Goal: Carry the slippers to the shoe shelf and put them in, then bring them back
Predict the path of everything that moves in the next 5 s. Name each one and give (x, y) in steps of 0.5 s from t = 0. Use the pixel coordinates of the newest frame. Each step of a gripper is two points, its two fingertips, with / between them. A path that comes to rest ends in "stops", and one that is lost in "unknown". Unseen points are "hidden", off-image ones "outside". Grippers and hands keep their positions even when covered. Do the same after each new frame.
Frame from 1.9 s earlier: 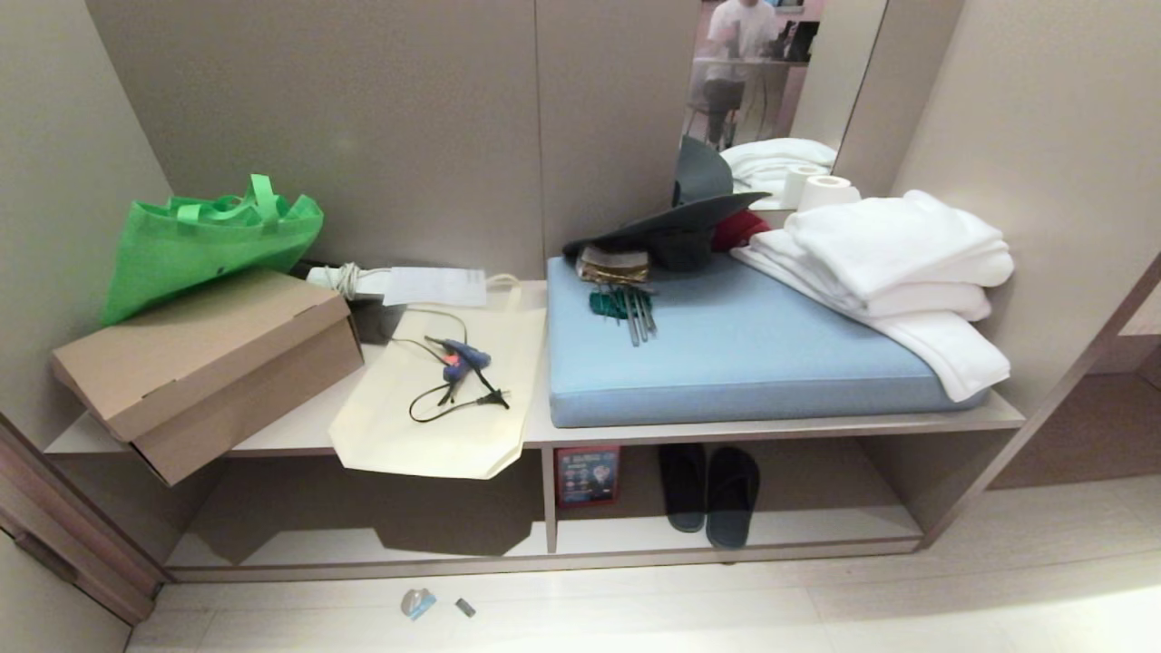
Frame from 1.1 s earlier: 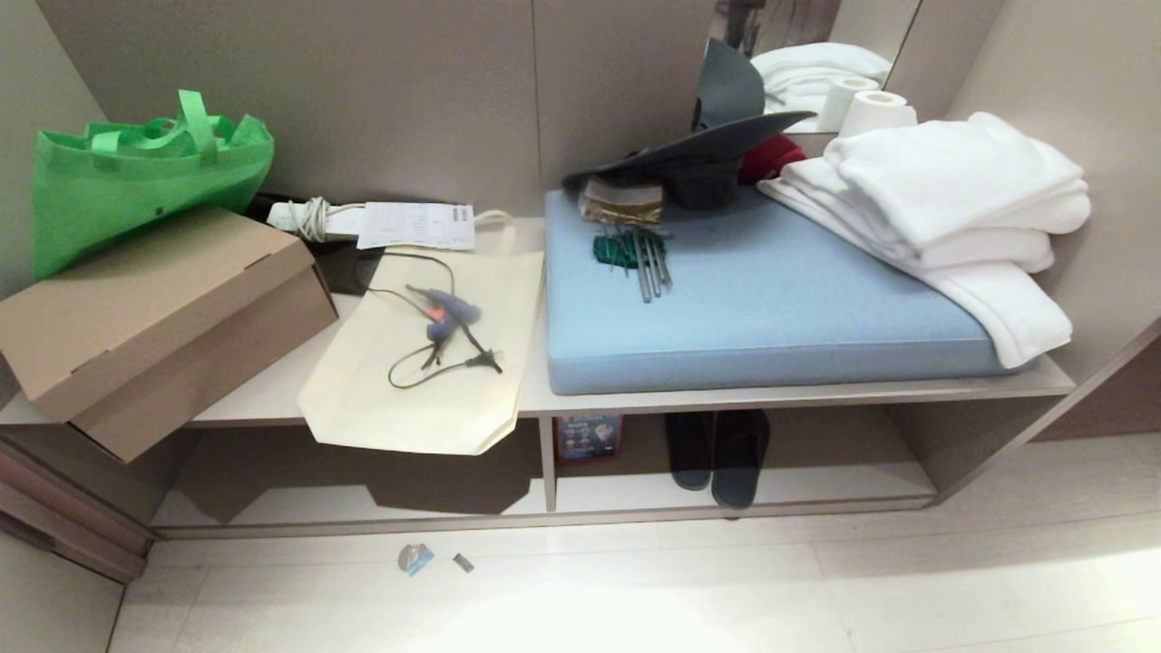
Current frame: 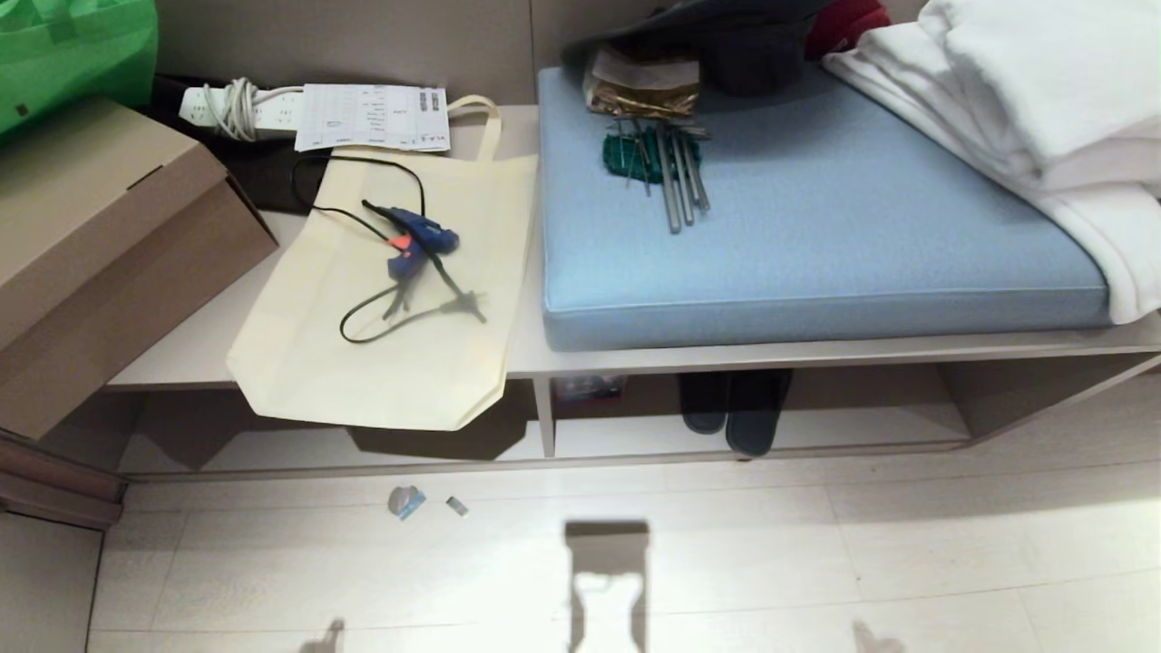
dark grey slipper: (702, 381) (711, 355) (721, 331) (731, 306) (750, 278) hidden hidden hidden (769, 210) stops
dark grey slipper: (760, 399) (770, 377) (785, 354) (801, 331) (822, 305) (838, 288) (841, 280) (843, 263) (845, 244) stops

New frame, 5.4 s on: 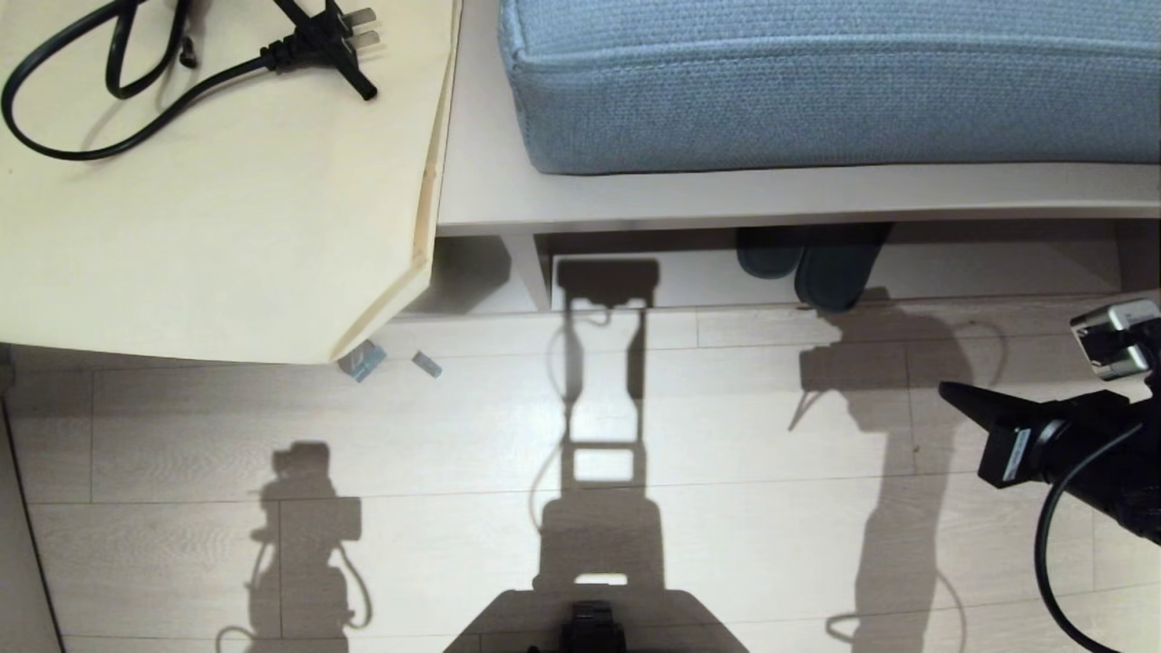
right gripper: (940, 388)/(947, 385) (910, 348)/(936, 346) (880, 308)/(925, 307) (853, 277)/(913, 276) (833, 264)/(897, 260) (813, 251)/(882, 243) (796, 233)/(865, 226) (786, 218)/(853, 212) (782, 210)/(842, 205) (791, 209)/(821, 206) (796, 210)/(809, 208)

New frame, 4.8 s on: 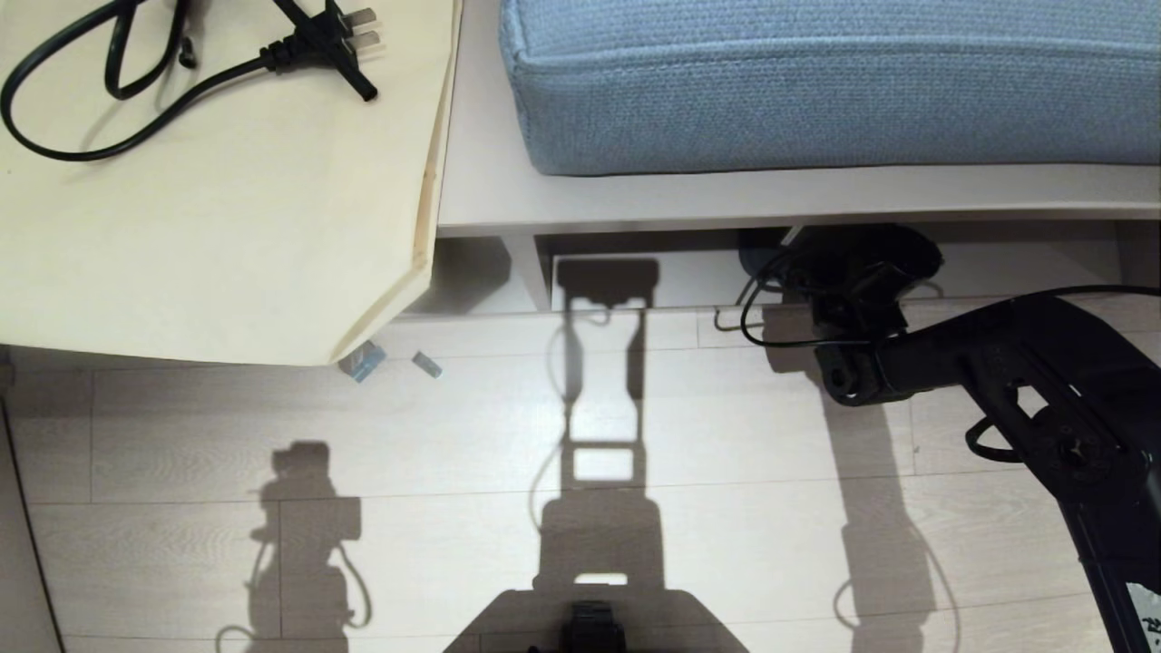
dark grey slipper: (769, 210) (761, 219) (759, 235) (762, 268) (756, 312) (792, 360) (899, 392) (1053, 430) (1148, 427) (1141, 519) (1055, 629)
dark grey slipper: (840, 232) (837, 235) (841, 246) (853, 275) (859, 313) (903, 356) (1037, 382) (1159, 417) hidden hidden (1159, 651)
right gripper: (796, 209)/(809, 207) (795, 212)/(808, 211) (796, 225)/(809, 222) (798, 251)/(811, 246) (792, 284)/(804, 278) (830, 328)/(844, 320) (961, 356)/(978, 346) (1112, 392)/(1130, 381) outside outside outside

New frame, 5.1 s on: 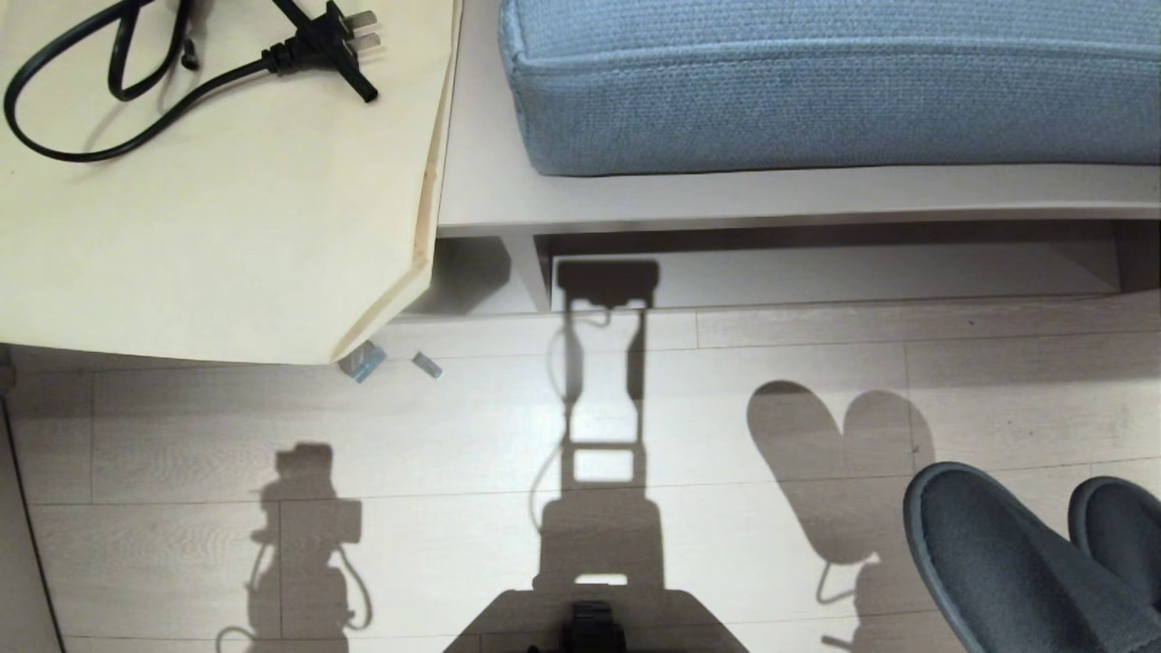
dark grey slipper: (1043, 644) (1020, 651) stops

